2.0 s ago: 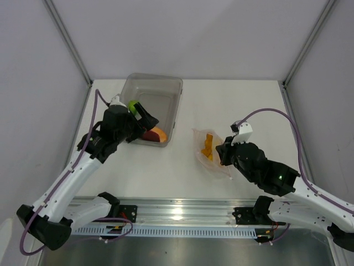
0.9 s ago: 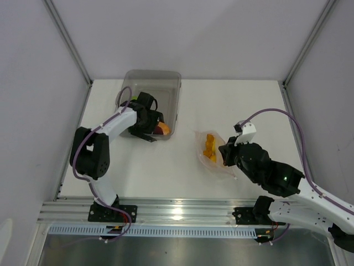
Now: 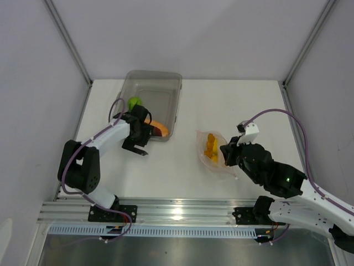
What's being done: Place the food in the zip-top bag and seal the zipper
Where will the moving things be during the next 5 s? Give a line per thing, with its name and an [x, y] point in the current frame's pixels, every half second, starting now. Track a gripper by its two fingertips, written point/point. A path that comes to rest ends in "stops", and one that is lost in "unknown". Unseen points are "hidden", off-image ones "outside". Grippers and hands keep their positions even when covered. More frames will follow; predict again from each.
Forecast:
clear grey plastic bin: [149, 106] [150, 112] stops
orange and dark red meat slab: [149, 127] [145, 136] [145, 136] [145, 136] [145, 138] [144, 138] [144, 137] [147, 137] [152, 132] stops
robot's left gripper: [147, 153]/[153, 137] [140, 162]/[146, 146] [142, 129]/[150, 112] [150, 139]/[157, 124] [151, 149]/[158, 135] [152, 150]/[159, 136] [155, 145]/[158, 140] [157, 142]/[159, 139] [165, 131]/[166, 129] [166, 123]/[167, 122] [161, 130]/[169, 122]

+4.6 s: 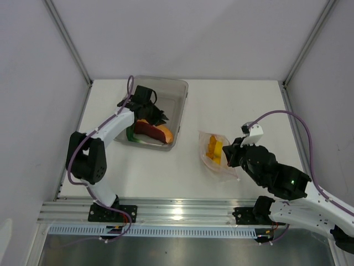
orange and dark red meat slab: [153, 131] [153, 131] [153, 131] [152, 132] [153, 131] [160, 122] [165, 120] [174, 135] [186, 159] [196, 175] [200, 168]
clear zip-top bag: [217, 156] [218, 156] [219, 155] [219, 155] [219, 155] [218, 155] [215, 155] [217, 154] [215, 155] [212, 158] [206, 164]
robot's left gripper: [166, 122]/[168, 120] [158, 133]/[169, 120] [154, 140]/[165, 129] [161, 134]/[161, 134] [163, 133]/[163, 133] [168, 121]/[168, 121] [170, 119]/[170, 119] [172, 146]/[172, 146] [177, 180]/[177, 180] [189, 181]/[189, 181] [193, 168]/[193, 168]
robot's right gripper: [223, 147]/[223, 147] [224, 147]/[224, 147] [226, 147]/[226, 147] [227, 147]/[227, 147] [226, 147]/[226, 147] [225, 147]/[225, 147] [223, 147]/[223, 147] [224, 144]/[224, 144] [225, 143]/[225, 143] [217, 147]/[217, 147] [211, 150]/[211, 150]

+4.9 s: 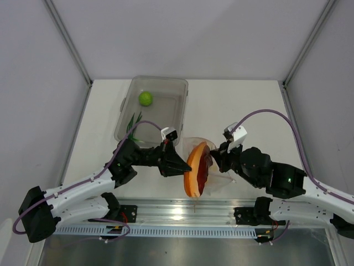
orange and dark red meat slab: [198, 169] [205, 166] [207, 170] [207, 170] [205, 167] [204, 166] [208, 167] [213, 167] [218, 166] [226, 164] [219, 170]
clear zip-top bag: [206, 165] [208, 163] [210, 166] [209, 167] [207, 164] [205, 164] [207, 162] [210, 160] [215, 160] [219, 161] [215, 163]
lumpy orange food piece: hidden hidden [200, 158] [199, 159] [199, 156] [200, 154] [202, 163] [202, 175] hidden [213, 156] [196, 165]
yellow food piece: hidden hidden [210, 159] [208, 157] hidden hidden hidden [205, 177] hidden [216, 156] hidden
robot's left gripper: [192, 170]/[192, 170] [201, 167]/[201, 167] [199, 172]/[199, 158] [186, 178]/[190, 174] [190, 176]/[195, 172] [194, 169]/[194, 169] [190, 164]/[190, 164] [194, 158]/[194, 158] [198, 159]/[198, 159] [175, 153]/[182, 158] [141, 139]/[157, 131]
robot's right gripper: [211, 151]/[211, 151] [211, 149]/[211, 149] [212, 150]/[212, 150] [211, 149]/[211, 149] [210, 149]/[210, 149] [209, 150]/[209, 150] [210, 147]/[210, 147] [221, 143]/[221, 143] [219, 145]/[219, 145] [224, 145]/[224, 145] [223, 147]/[223, 147]

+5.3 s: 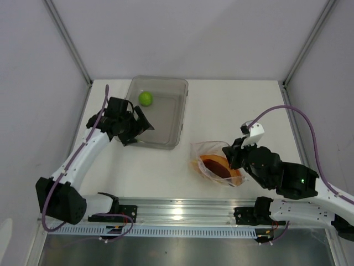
green lime: [145, 99] [145, 99] [145, 99] [144, 101] [143, 102] [140, 105] hidden hidden hidden hidden hidden
orange and dark red meat slab: [221, 169] [222, 169] [223, 169] [223, 168] [223, 168] [224, 169] [226, 169] stops
green onion: [138, 137] [138, 137] [138, 138] [138, 140] [138, 141] [138, 143] stops
robot's left gripper: [138, 140]/[153, 129] [137, 138]/[149, 125] [132, 140]/[144, 127] [133, 145]/[143, 133] [132, 146]/[140, 136] [135, 152]/[142, 142] [139, 145]/[140, 144] [139, 146]/[139, 146] [134, 147]/[137, 144] [131, 151]/[136, 147] [131, 151]/[136, 146]
robot's right gripper: [223, 148]/[223, 148] [225, 147]/[225, 147] [227, 147]/[227, 147] [228, 147]/[228, 147] [228, 147]/[228, 147] [228, 147]/[228, 147] stops

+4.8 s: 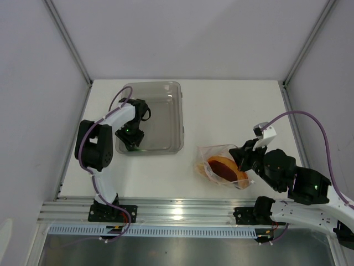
orange and dark red meat slab: [227, 171] [227, 171] [227, 171] [227, 171] [227, 171] [226, 171] [225, 171] [223, 170] [220, 168] [218, 167] [217, 166]
green onion: [138, 145] [138, 145] [138, 145] [138, 145] [138, 145] [139, 143] [144, 135] [150, 127] [160, 125] [168, 128] [173, 143]
clear zip-top bag: [222, 166] [222, 166] [222, 166] [222, 166] [222, 166] [222, 166] [220, 166] [219, 165] [216, 163] stops
robot's left gripper: [131, 152]/[136, 147] [130, 151]/[136, 145] [128, 150]/[134, 144] [128, 150]/[131, 148] [128, 151]/[131, 149] [131, 150]/[131, 150] [132, 143]/[132, 143] [133, 123]/[133, 123] [146, 115]/[146, 115] [154, 109]/[154, 109] [161, 125]/[161, 125]
robot's right gripper: [229, 149]/[229, 149] [229, 150]/[229, 150] [228, 150]/[228, 150] [228, 150]/[228, 150] [228, 150]/[228, 150] [228, 150]/[228, 150] [228, 149]/[228, 149] [223, 148]/[223, 148] [220, 148]/[220, 148] [218, 147]/[218, 147] [217, 147]/[217, 147]

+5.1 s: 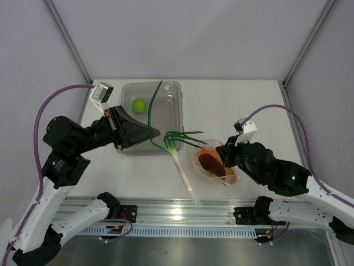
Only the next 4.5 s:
green onion: [174, 146] [190, 152] [198, 153] [203, 165] [203, 175] [204, 180] [206, 176] [207, 172] stops
robot's left gripper: [161, 130]/[161, 130] [178, 136]/[178, 136] [187, 138]/[187, 138] [193, 152]/[193, 152] [196, 169]/[196, 169] [197, 173]/[197, 173] [194, 161]/[202, 156] [181, 151]/[192, 148] [167, 180]/[175, 183] [178, 180]/[187, 189]

